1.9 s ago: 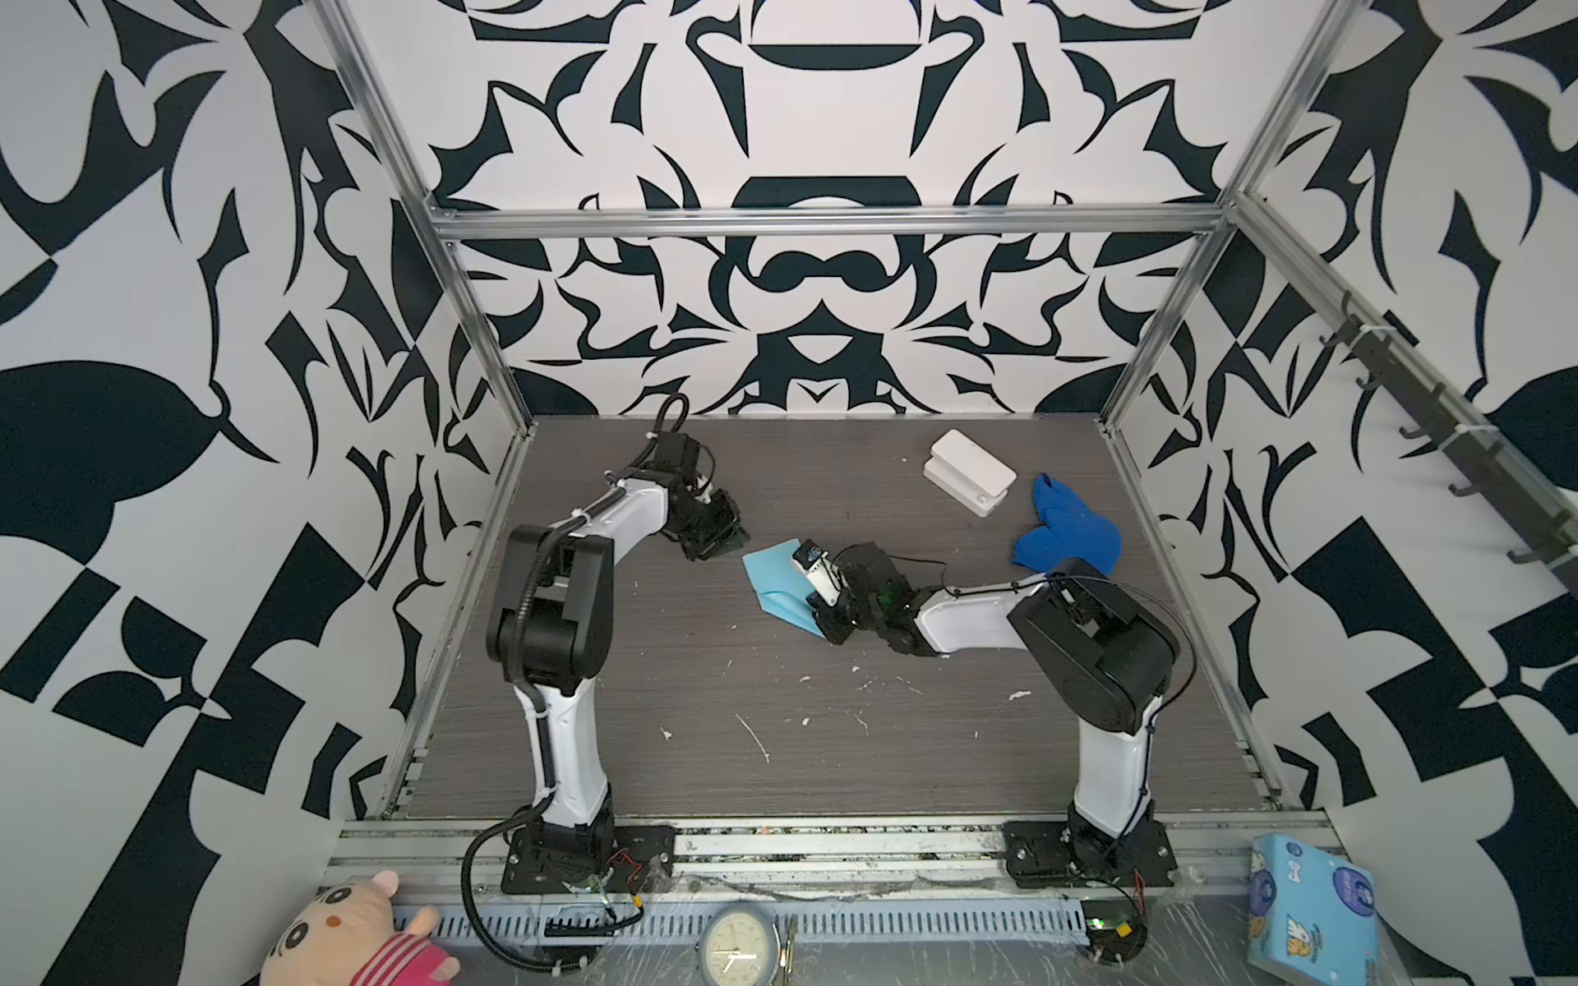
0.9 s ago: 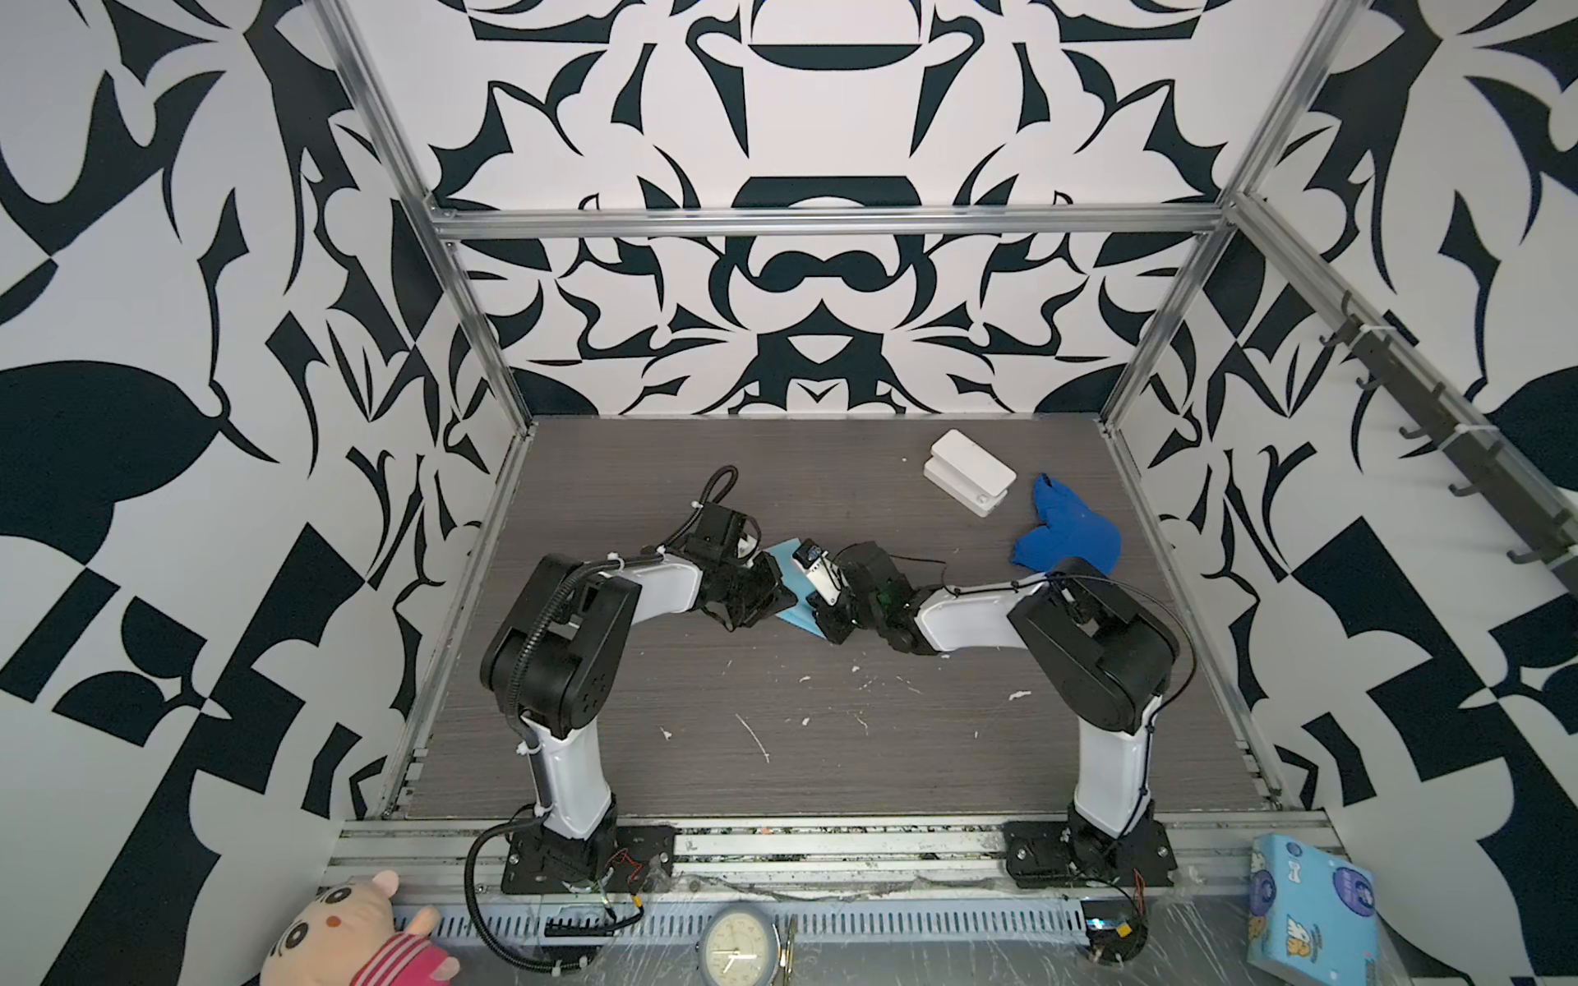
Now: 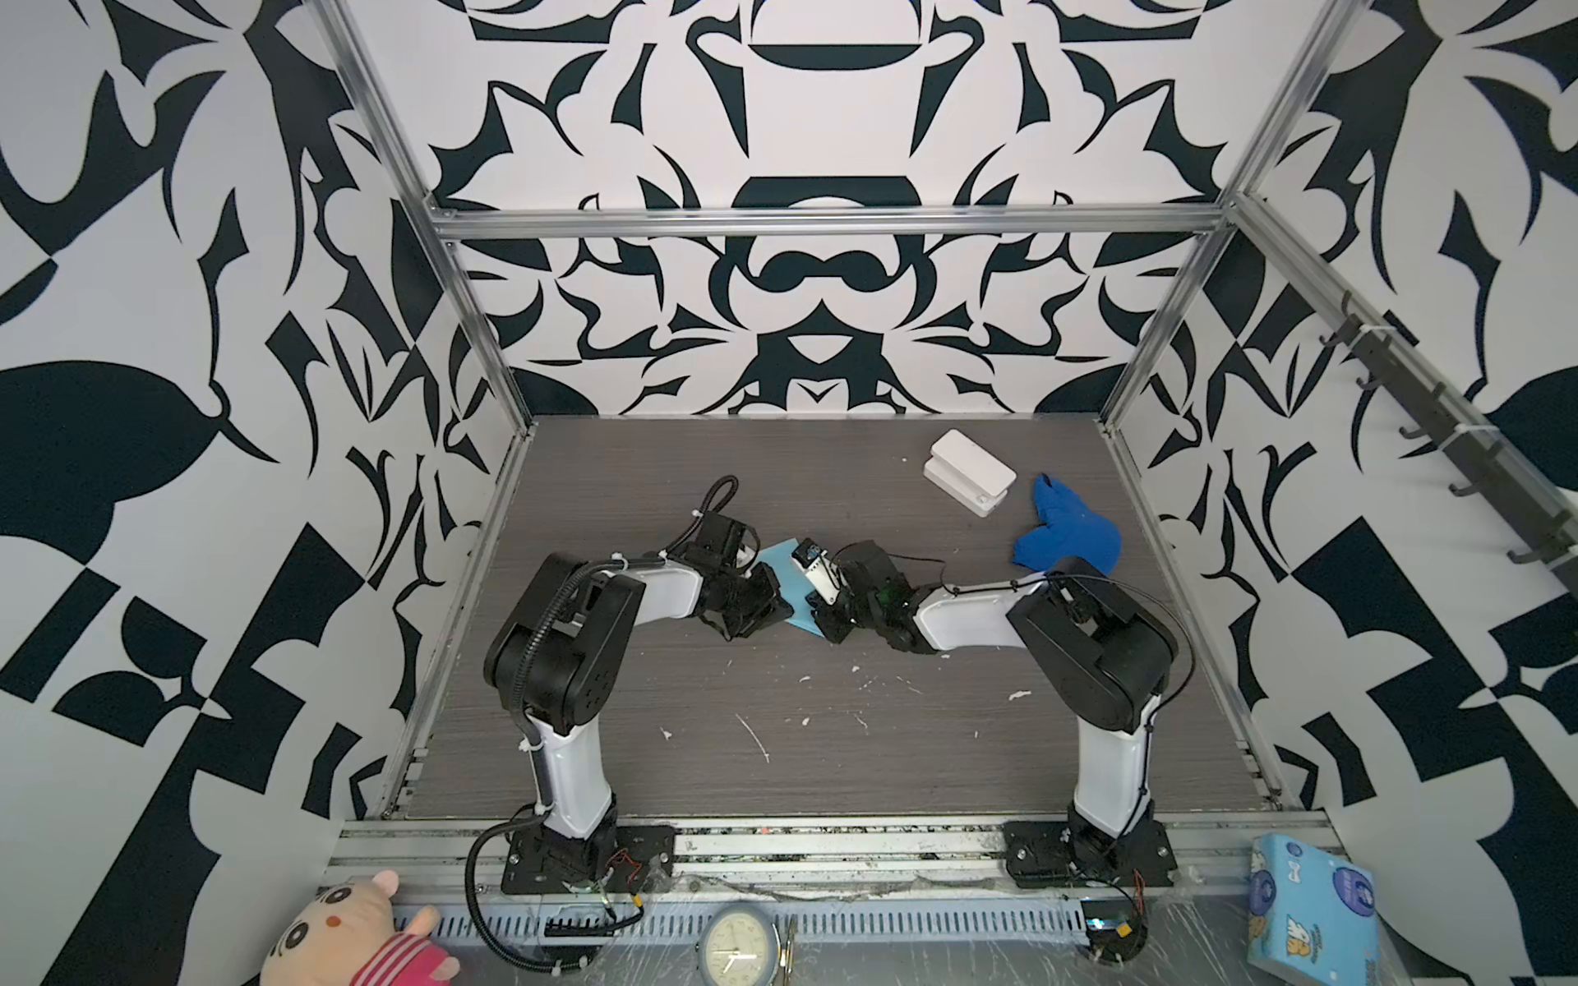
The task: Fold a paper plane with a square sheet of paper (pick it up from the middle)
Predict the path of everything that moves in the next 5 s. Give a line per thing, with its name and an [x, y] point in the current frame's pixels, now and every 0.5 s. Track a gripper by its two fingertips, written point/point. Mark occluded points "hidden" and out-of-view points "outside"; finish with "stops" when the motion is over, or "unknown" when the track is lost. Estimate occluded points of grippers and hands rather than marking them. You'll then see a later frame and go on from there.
robot's right gripper: [808, 599]/[808, 599] [808, 599]/[808, 599] [815, 558]/[833, 549] [806, 621]/[806, 621] [801, 621]/[801, 621] [812, 625]/[812, 625] [821, 628]/[821, 628] [840, 630]/[840, 630] [820, 635]/[820, 635] [840, 635]/[840, 635] [823, 619]/[823, 619]

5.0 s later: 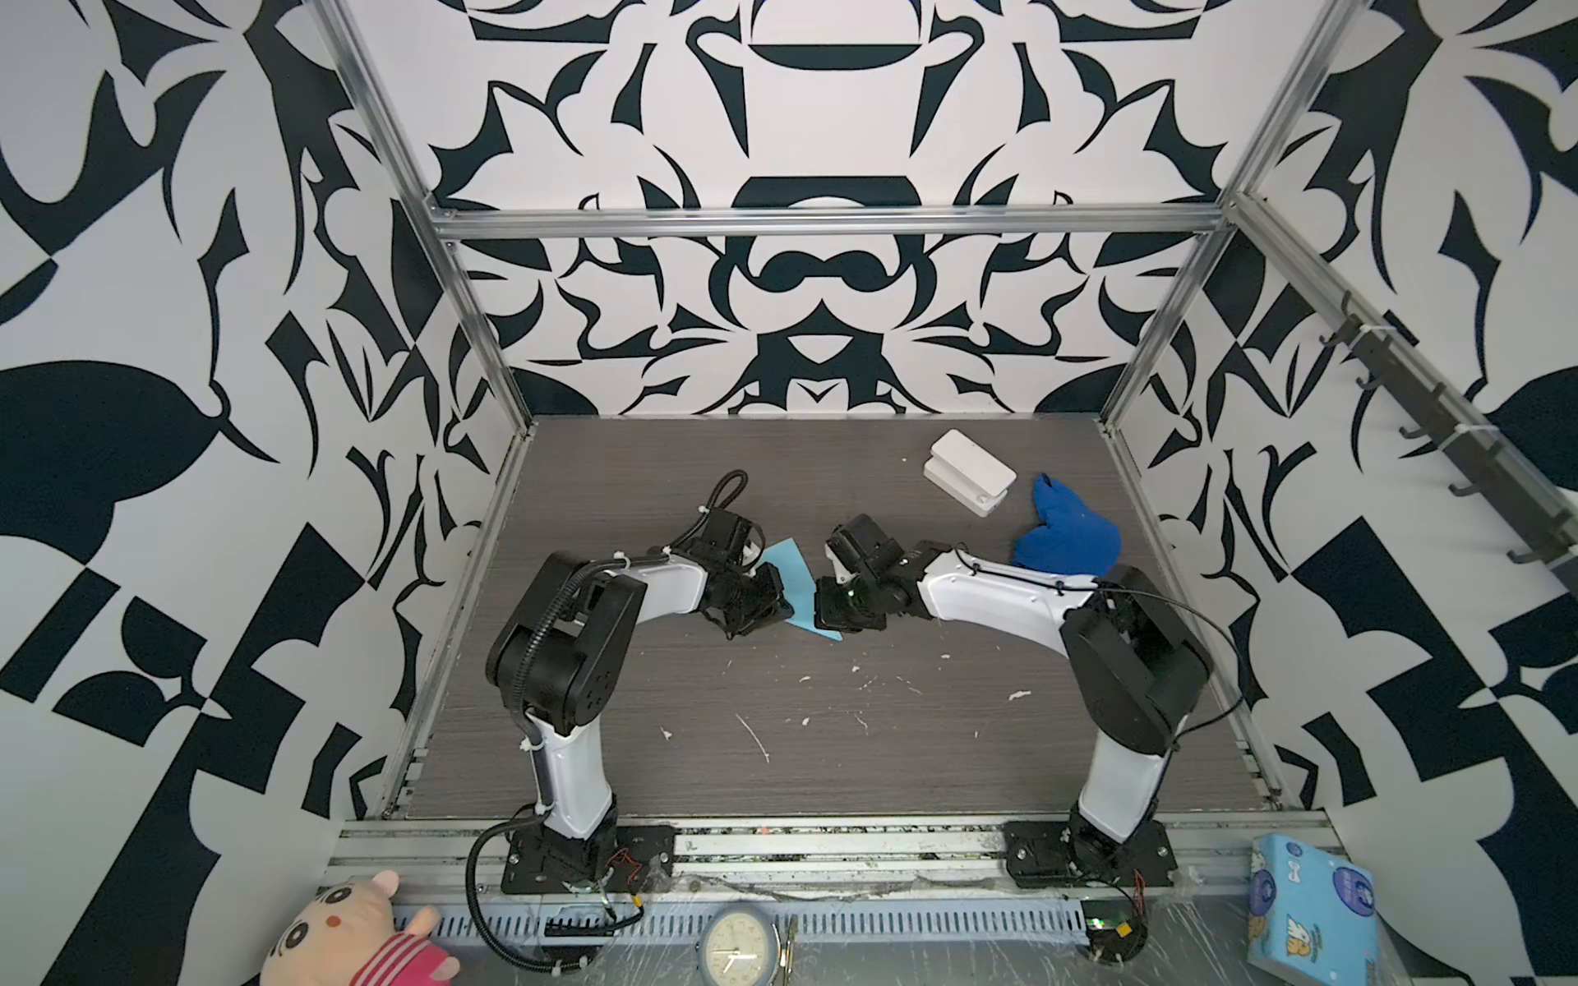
robot's left gripper: [789, 614]/[790, 613] [789, 614]/[791, 612] [785, 617]/[791, 615] [777, 619]/[782, 618] [746, 617]/[751, 615] [801, 612]/[805, 611] [790, 622]/[793, 621] [756, 617]/[759, 616] [758, 619]/[761, 618] [758, 618]/[760, 618] [771, 594]/[773, 594]
robot's right gripper: [819, 619]/[819, 619] [822, 628]/[822, 628] [827, 628]/[827, 628] [828, 628]/[828, 628] [828, 628]/[828, 628] [828, 628]/[828, 628] [828, 628]/[828, 628] [827, 628]/[827, 628] [784, 604]/[784, 604] [793, 621]/[793, 621] [791, 621]/[791, 621]

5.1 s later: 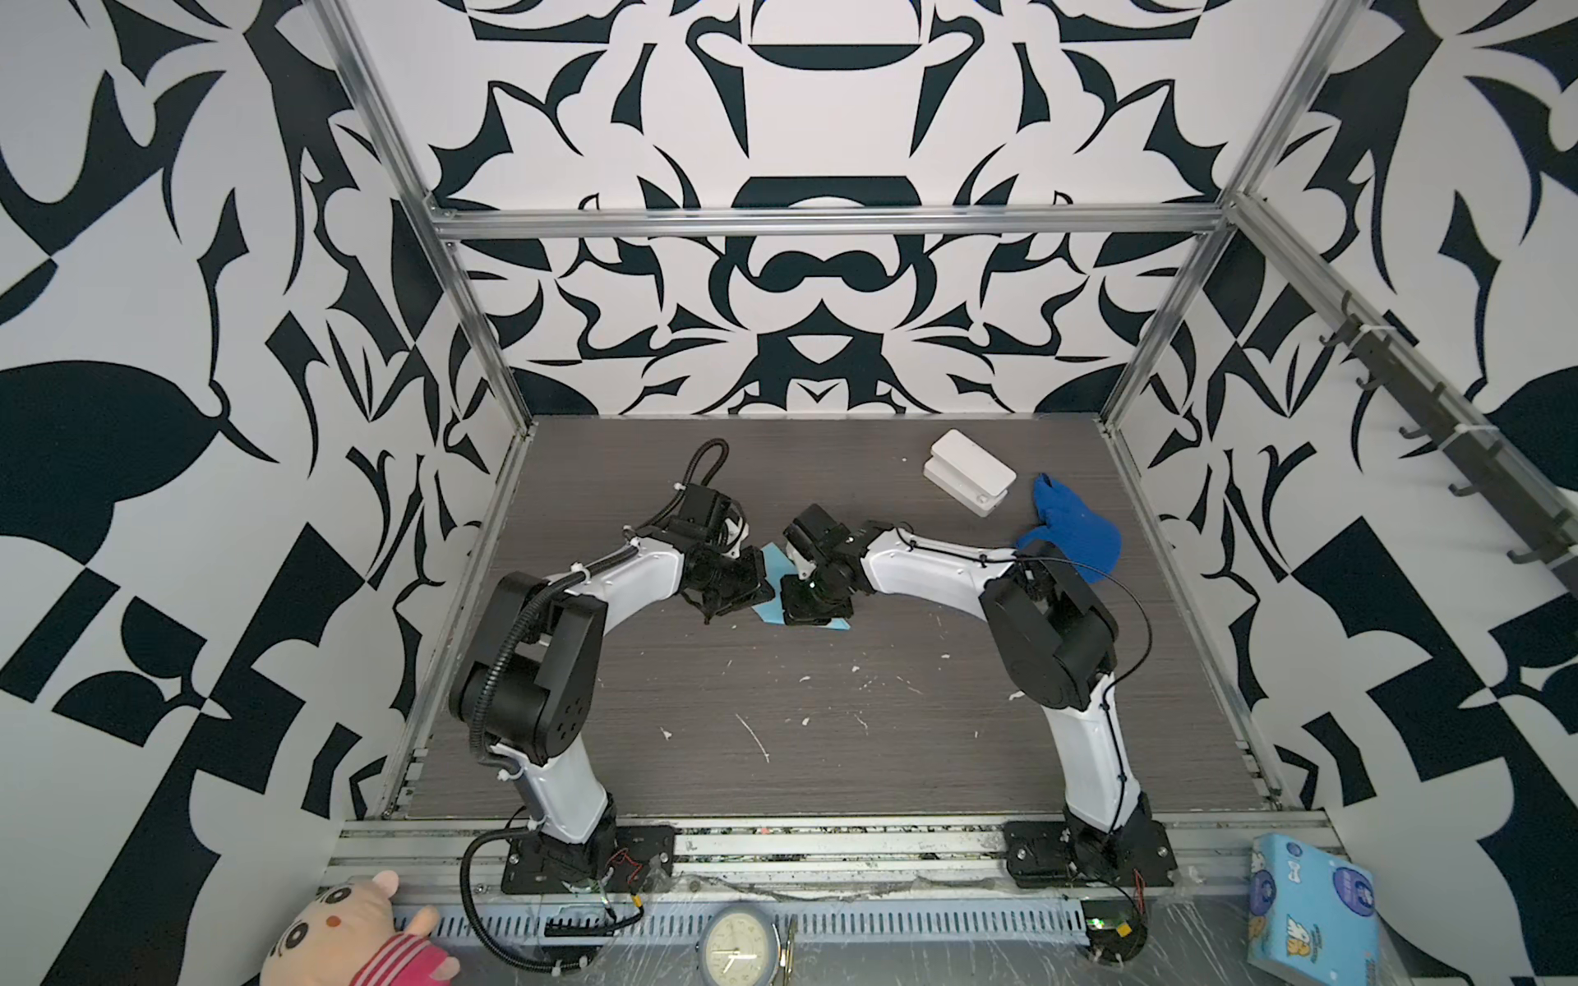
robot's right gripper: [790, 621]/[790, 621] [789, 619]/[789, 619] [796, 618]/[796, 618] [817, 618]/[817, 618] [827, 620]/[827, 620] [841, 598]/[844, 597] [835, 584]/[865, 575] [837, 572]/[867, 556] [825, 601]/[862, 570] [830, 642]/[849, 609] [821, 639]/[834, 618]

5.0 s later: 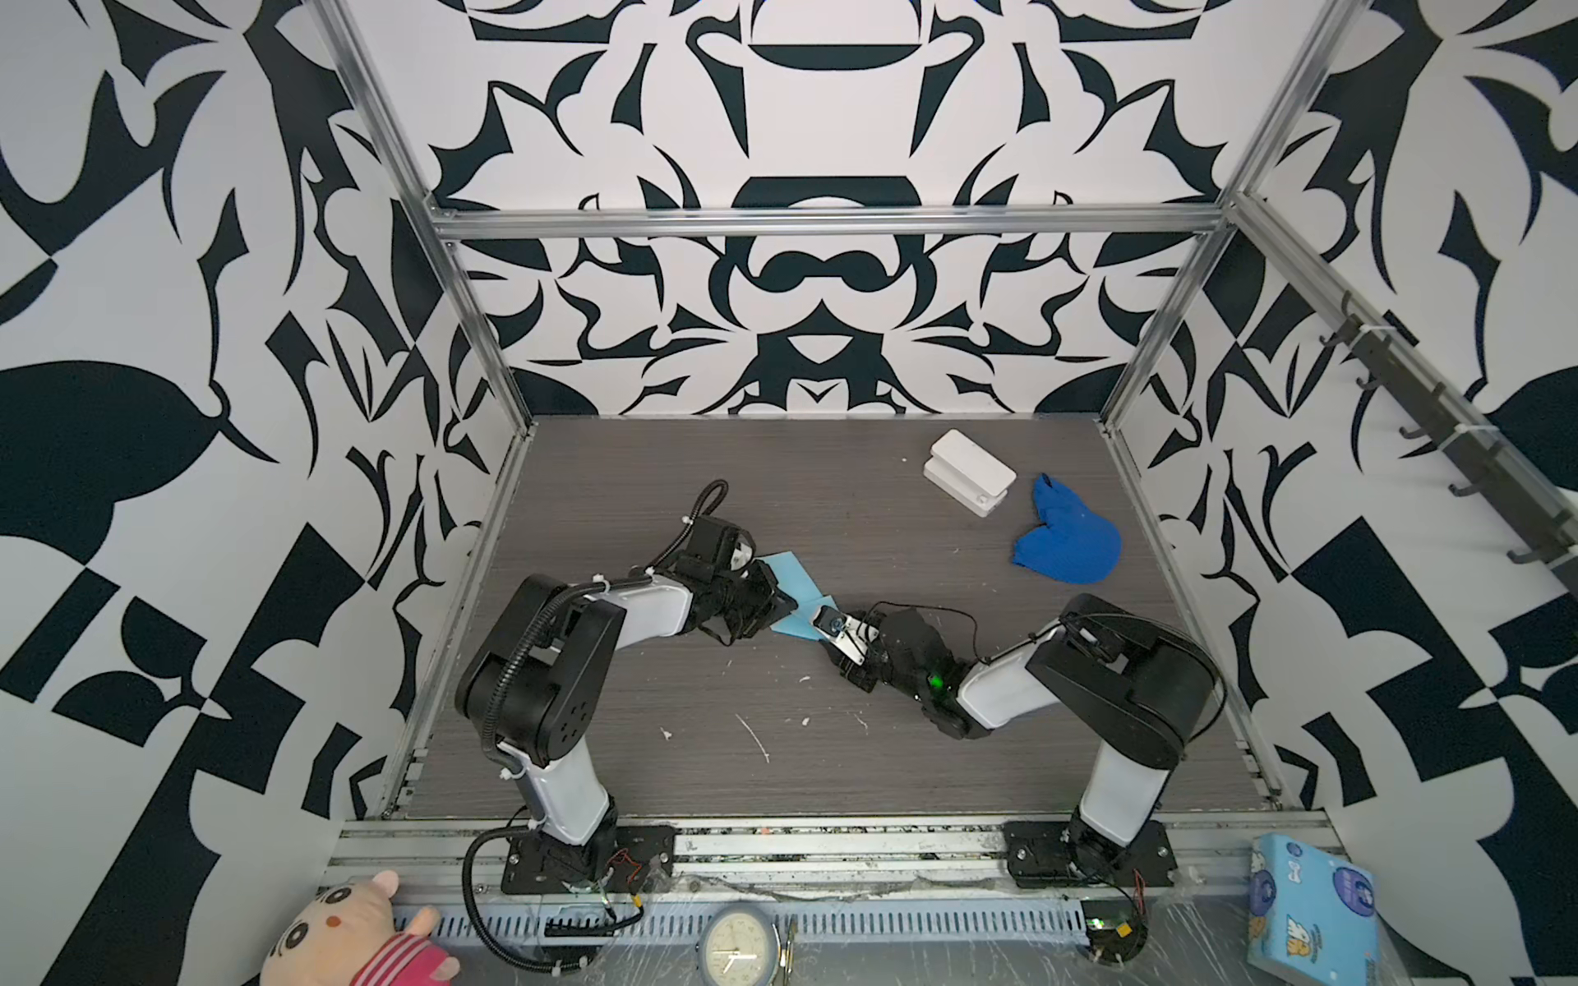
robot's left gripper: [795, 607]/[797, 604] [796, 603]/[798, 600] [788, 609]/[799, 596] [738, 579]/[759, 552] [738, 586]/[757, 560] [761, 590]/[775, 573] [786, 603]/[796, 593] [799, 596]/[808, 588] stops

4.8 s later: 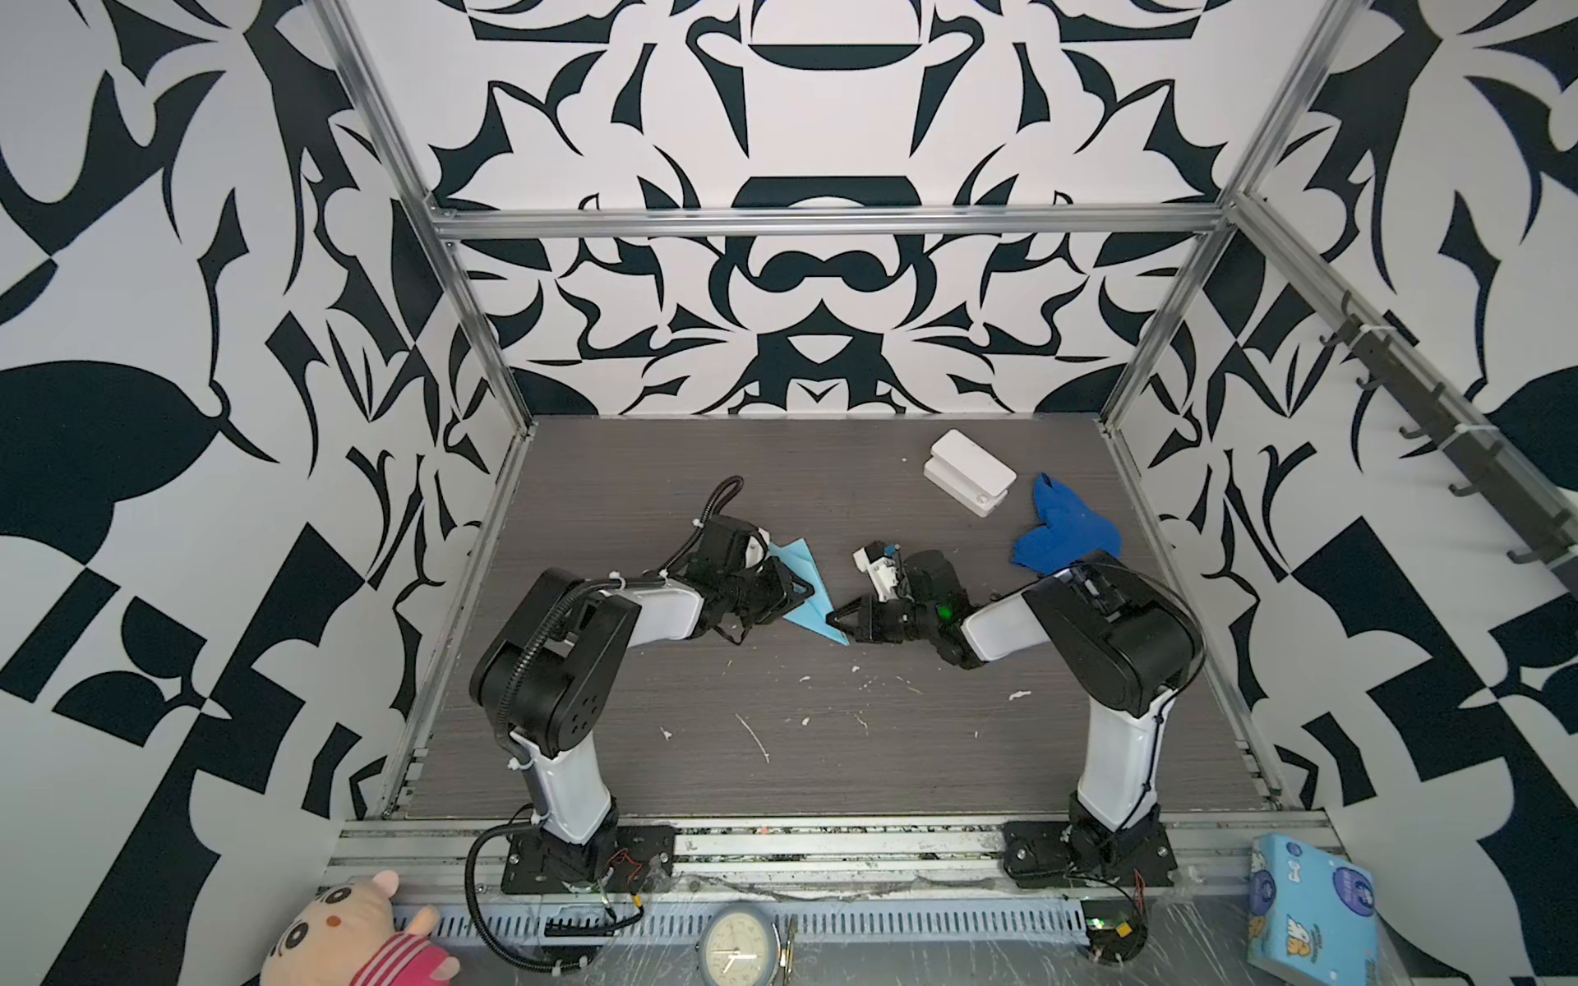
robot's right gripper: [827, 622]/[827, 622] [829, 619]/[829, 619] [830, 619]/[830, 619] [828, 617]/[830, 618] [829, 618]/[830, 618] [829, 617]/[830, 618] [846, 601]/[856, 605] [834, 599]/[834, 599] [829, 609]/[829, 609] [837, 619]/[837, 619] [848, 633]/[848, 633]

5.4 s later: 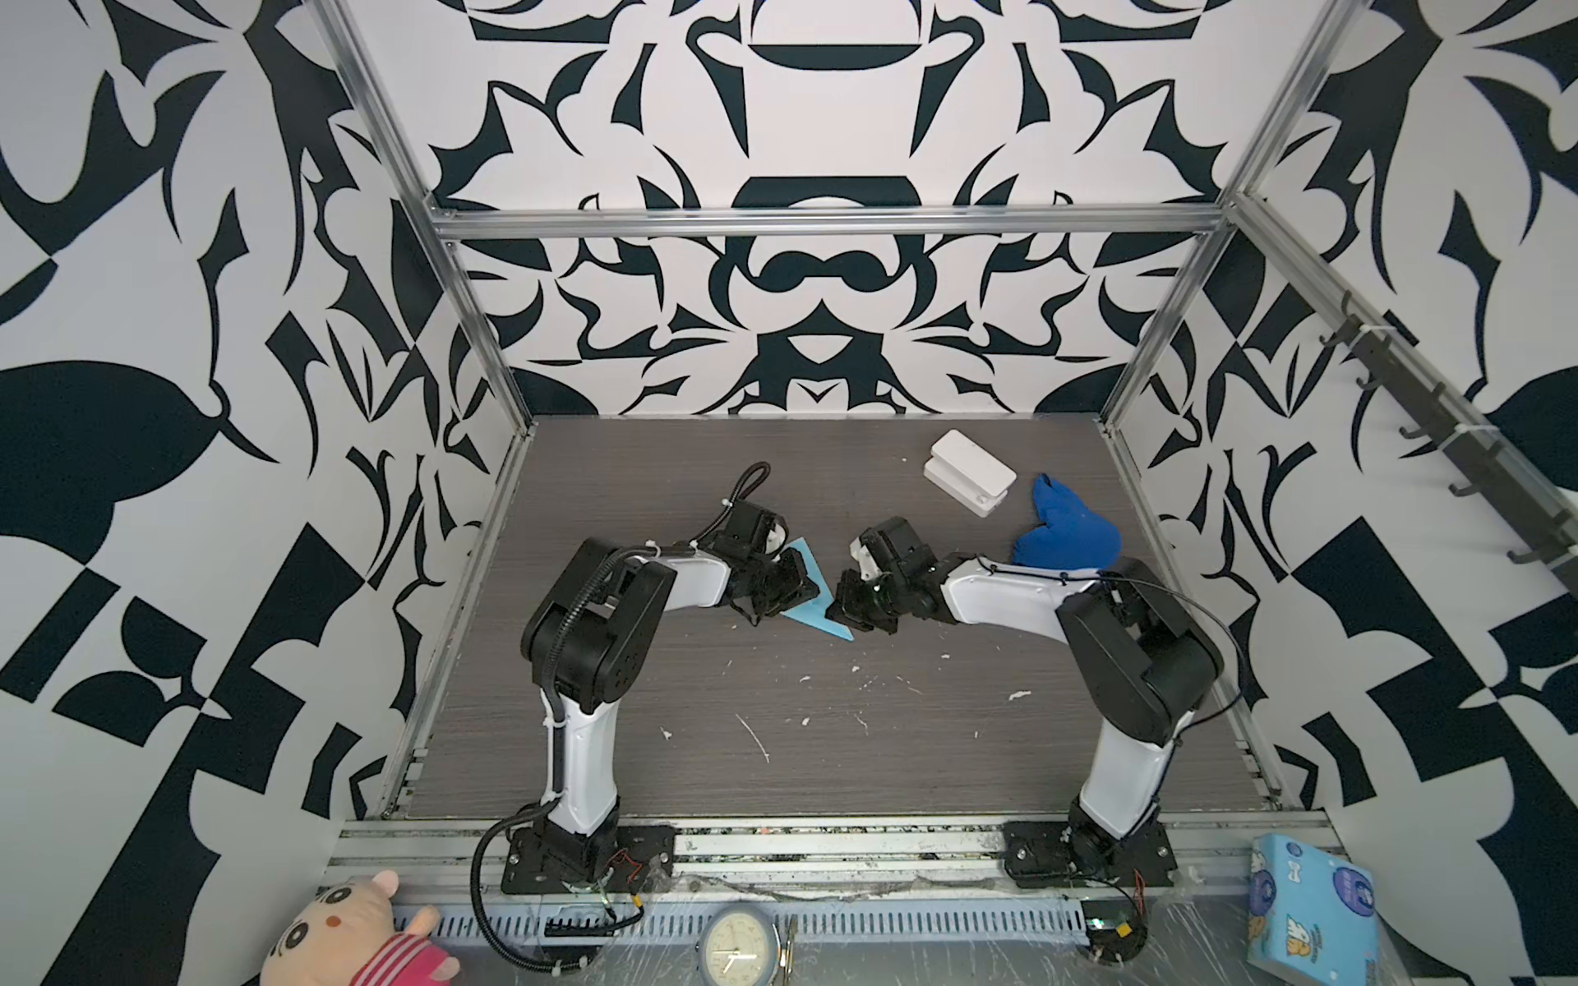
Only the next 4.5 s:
robot's right gripper: [829, 614]/[829, 614] [824, 613]/[824, 613] [841, 630]/[841, 630] [857, 640]/[857, 640] [838, 616]/[838, 616] stops

